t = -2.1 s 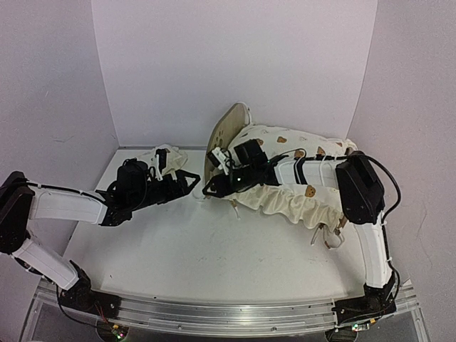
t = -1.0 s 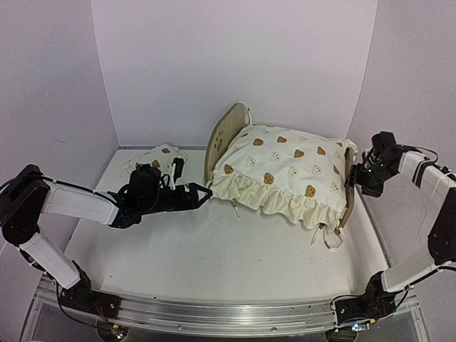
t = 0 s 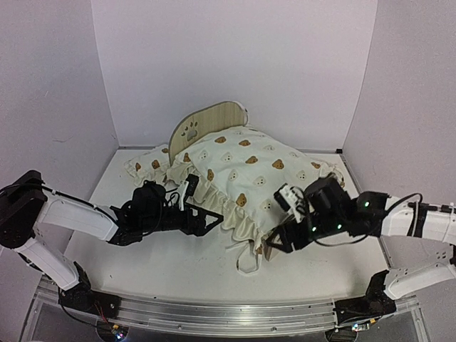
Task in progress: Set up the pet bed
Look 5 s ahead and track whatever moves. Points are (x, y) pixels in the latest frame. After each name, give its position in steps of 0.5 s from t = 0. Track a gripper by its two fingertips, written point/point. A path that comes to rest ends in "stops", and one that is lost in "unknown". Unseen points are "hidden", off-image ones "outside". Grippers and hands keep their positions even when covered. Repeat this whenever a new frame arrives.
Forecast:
robot's left gripper: (207, 212)/(222, 218) (215, 220)/(228, 228) (215, 220)/(227, 228) (225, 222)/(237, 232) (216, 226)/(229, 236) (229, 223)/(242, 234) (254, 232)/(263, 240) (257, 224)/(258, 224) (259, 201)/(259, 201) (254, 195)/(255, 196) (255, 192)/(256, 193)
robot's right gripper: (268, 242)/(283, 235) (259, 265)/(270, 260) (260, 250)/(260, 250) (256, 259)/(268, 254) (247, 254)/(262, 254) (260, 251)/(283, 248) (282, 242)/(304, 233) (273, 245)/(291, 232) (267, 212)/(280, 205) (252, 217)/(261, 212) (261, 214)/(261, 214)

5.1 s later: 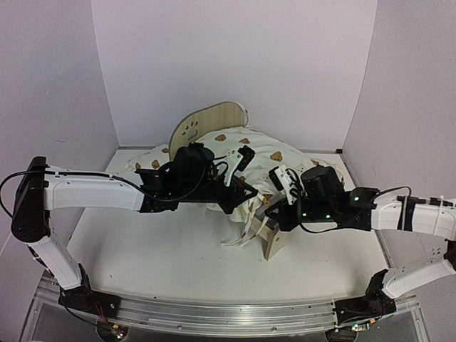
robot's left gripper: (255, 192)/(256, 192) (254, 187)/(255, 188) (257, 184)/(257, 185) (258, 183)/(258, 184) (256, 185)/(257, 185) (258, 186)/(258, 186) (258, 187)/(258, 188) (259, 197)/(259, 198) (258, 209)/(259, 209) (260, 209)/(260, 209) (256, 207)/(257, 207)
robot's right gripper: (266, 212)/(267, 212) (282, 179)/(283, 178) (286, 171)/(286, 171) (286, 169)/(286, 169) (286, 190)/(287, 190) (294, 175)/(294, 175) (287, 188)/(287, 188) (275, 207)/(275, 207) (270, 223)/(275, 219) (282, 212)/(307, 202) (283, 208)/(307, 211)

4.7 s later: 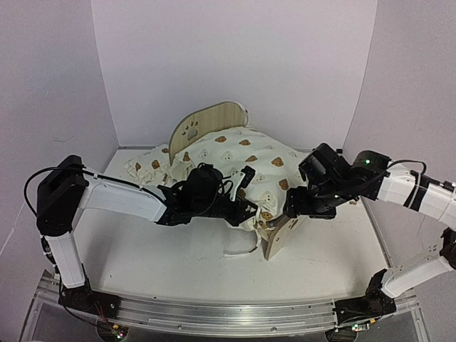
large ruffled bear-print cushion: (249, 177) (249, 175) (248, 174) (248, 174) (248, 174) (248, 174) (248, 174) (248, 174) (248, 175) (247, 170) (248, 166)
robot's left gripper: (258, 210)/(259, 210) (257, 202)/(257, 202) (256, 195)/(257, 195) (258, 195)/(258, 195) (255, 199)/(255, 200) (255, 198)/(255, 198) (256, 200)/(257, 200) (254, 202)/(255, 202) (248, 204)/(253, 206) (205, 190)/(221, 199) (216, 226)/(221, 232)
robot's right gripper: (284, 210)/(309, 212) (278, 216)/(299, 208) (263, 222)/(271, 212) (266, 211)/(266, 211) (263, 218)/(263, 218) (267, 223)/(271, 220) (260, 227)/(269, 219) (258, 226)/(263, 221) (256, 227)/(258, 225) (253, 217)/(256, 215) (255, 212)/(258, 210)

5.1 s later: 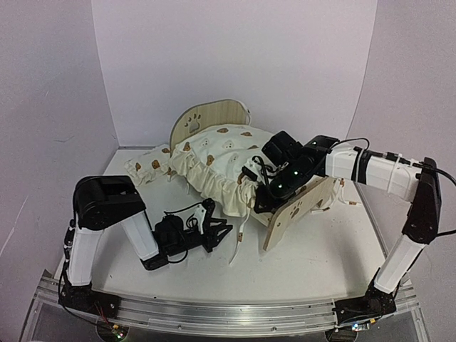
large ruffled bear-print cushion: (249, 165) (250, 163) (250, 162) (250, 167) (251, 171) (251, 175) stops
robot's left gripper: (226, 221)/(231, 226) (256, 216)/(262, 226) (270, 218)/(277, 234) (276, 225)/(277, 227) (257, 231)/(257, 232) (251, 247)/(251, 247) (244, 253)/(244, 253) (242, 255)/(242, 255) stops
robot's right gripper: (256, 211)/(258, 209) (258, 207)/(261, 206) (258, 206)/(261, 205) (260, 205)/(263, 203) (264, 215)/(267, 213) (265, 224)/(274, 218) (279, 261)/(293, 247) (265, 282)/(278, 264) (255, 274)/(257, 271) (268, 262)/(269, 262) (272, 274)/(272, 274)

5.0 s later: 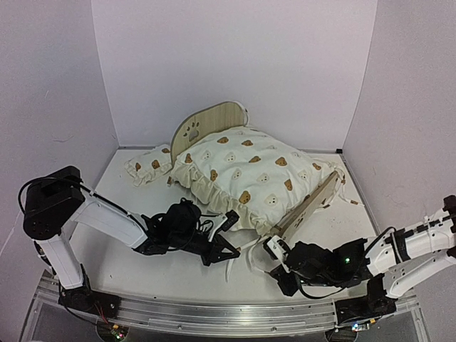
robot's left gripper: (239, 255)/(239, 255) (245, 252)/(245, 252) (250, 249)/(250, 249) (250, 248)/(250, 249) (250, 248)/(250, 248) (238, 248)/(246, 253) (255, 232)/(264, 241) (262, 235)/(269, 241) (268, 234)/(269, 235) (263, 233)/(264, 233) (262, 234)/(262, 234)
robot's right gripper: (272, 274)/(272, 274) (265, 274)/(266, 273) (258, 280)/(267, 272) (241, 269)/(248, 263) (240, 261)/(242, 259) (261, 265)/(261, 264) (278, 270)/(278, 269) (278, 260)/(279, 260) (278, 259)/(279, 259) (274, 238)/(274, 238) (266, 236)/(267, 236)

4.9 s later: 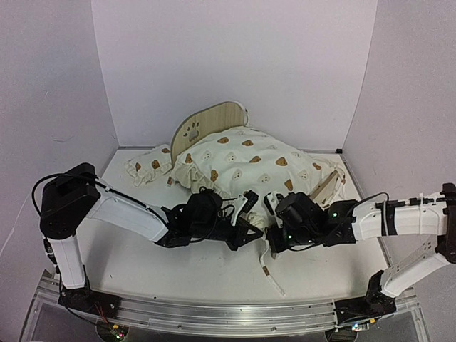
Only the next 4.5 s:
robot's left gripper: (261, 234)/(262, 234) (262, 234)/(263, 235) (261, 233)/(261, 233) (261, 229)/(261, 230) (259, 225)/(260, 225) (234, 236)/(240, 243) (251, 234)/(255, 240) (258, 222)/(262, 228) (260, 224)/(261, 226) (251, 234)/(251, 234)
robot's right gripper: (268, 236)/(269, 236) (265, 237)/(265, 236) (266, 235)/(266, 235) (263, 223)/(263, 223) (256, 217)/(257, 217) (256, 218)/(256, 217) (254, 219)/(255, 218) (254, 219)/(255, 218) (254, 219)/(254, 219) (256, 222)/(262, 219)

